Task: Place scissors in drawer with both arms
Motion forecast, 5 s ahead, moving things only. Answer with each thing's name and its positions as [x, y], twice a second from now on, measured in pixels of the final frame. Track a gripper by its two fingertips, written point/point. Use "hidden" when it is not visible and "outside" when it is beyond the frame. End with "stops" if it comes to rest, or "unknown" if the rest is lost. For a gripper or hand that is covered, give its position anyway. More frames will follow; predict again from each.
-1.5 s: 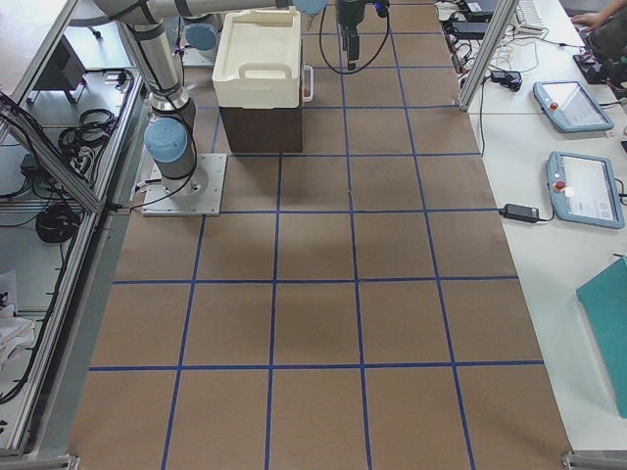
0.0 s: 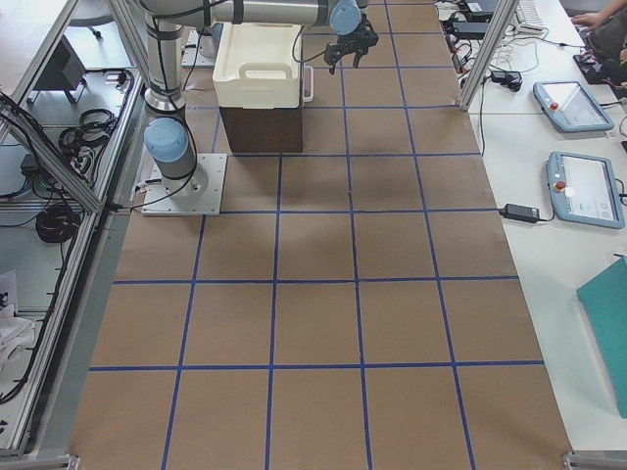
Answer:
robot's left gripper: outside [320, 2]/[302, 1] [319, 11]/[301, 10] [317, 14]/[300, 14] [317, 17]/[299, 16] [317, 17]/[299, 17] [317, 18]/[300, 18] [316, 20]/[303, 20] [314, 21]/[306, 21] [315, 21]/[308, 21] [323, 12]/[315, 12]
robot's right gripper: [354, 69]/[332, 74] [348, 74]/[325, 75] [341, 80]/[319, 78] [334, 84]/[312, 79] [329, 87]/[308, 81] [327, 89]/[306, 83] [327, 91]/[306, 85] [327, 91]/[306, 86] [326, 93]/[305, 87] [331, 92]/[310, 88] [338, 90]/[317, 88]

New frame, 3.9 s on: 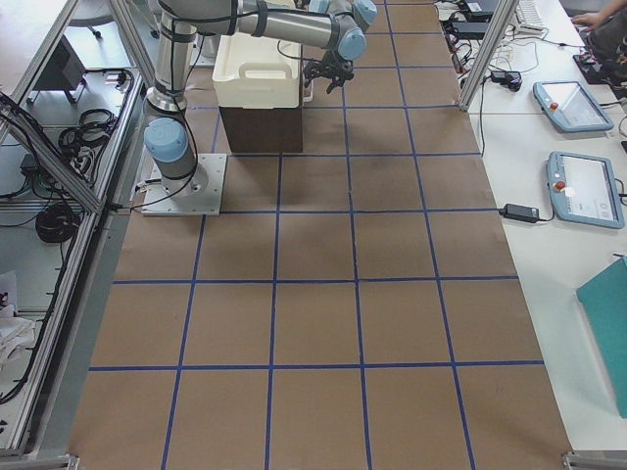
wooden drawer with white handle: [275, 90] [279, 90] [283, 90] [289, 90] [294, 89] [300, 89] [305, 89] [311, 89] [316, 90] [320, 90] [323, 90]
robot's left gripper: [314, 21]/[305, 21] [315, 21]/[307, 21] [320, 14]/[313, 15] outside outside outside outside stops
robot's right gripper: [326, 93]/[305, 87] [329, 93]/[308, 88] [337, 90]/[316, 88] [342, 90]/[322, 90] [349, 88]/[328, 89] [353, 88]/[333, 89] [359, 86]/[339, 88] [363, 86]/[343, 89] [368, 88]/[348, 90] [373, 89]/[352, 93] [377, 90]/[357, 94]

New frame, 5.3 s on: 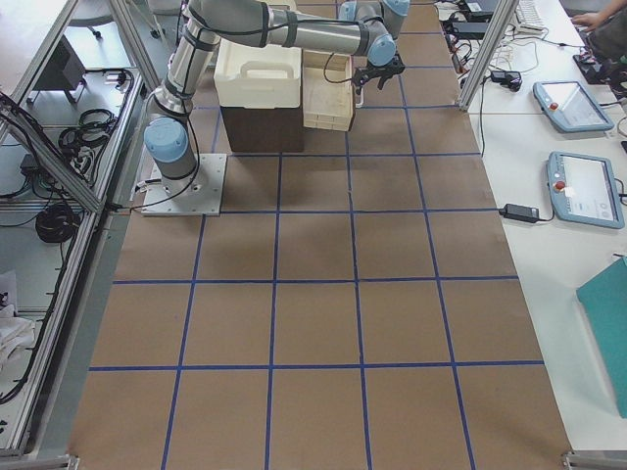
robot's left gripper: outside [341, 11]/[331, 11] [338, 15]/[329, 14] [338, 16]/[328, 16] [338, 30]/[329, 30] [342, 58]/[333, 57] [334, 80]/[325, 79] [331, 87]/[321, 86] [330, 90]/[320, 88] [335, 88]/[315, 86] [341, 74]/[318, 75]
robot's right gripper: [378, 90]/[358, 94] [382, 89]/[362, 94] [384, 88]/[364, 93] [389, 81]/[369, 88] [393, 73]/[378, 86] [389, 71]/[383, 88] [376, 68]/[377, 87] [370, 66]/[371, 86] [368, 62]/[369, 82] [361, 62]/[362, 81] [360, 59]/[360, 78]

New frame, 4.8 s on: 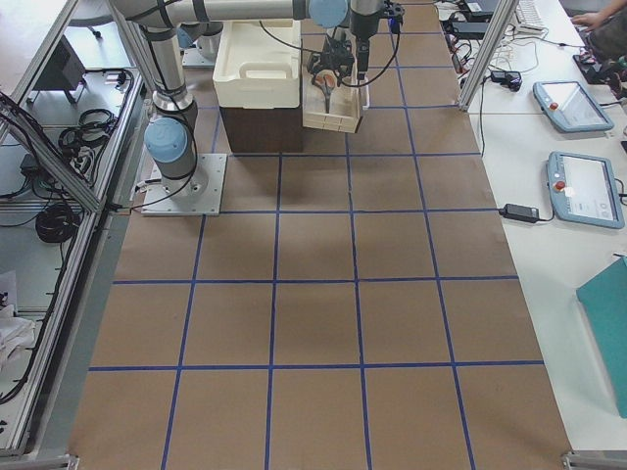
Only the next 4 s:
robot's left gripper: [337, 85]/[314, 83] [351, 54]/[331, 58] [356, 9]/[347, 20] outside outside outside stops

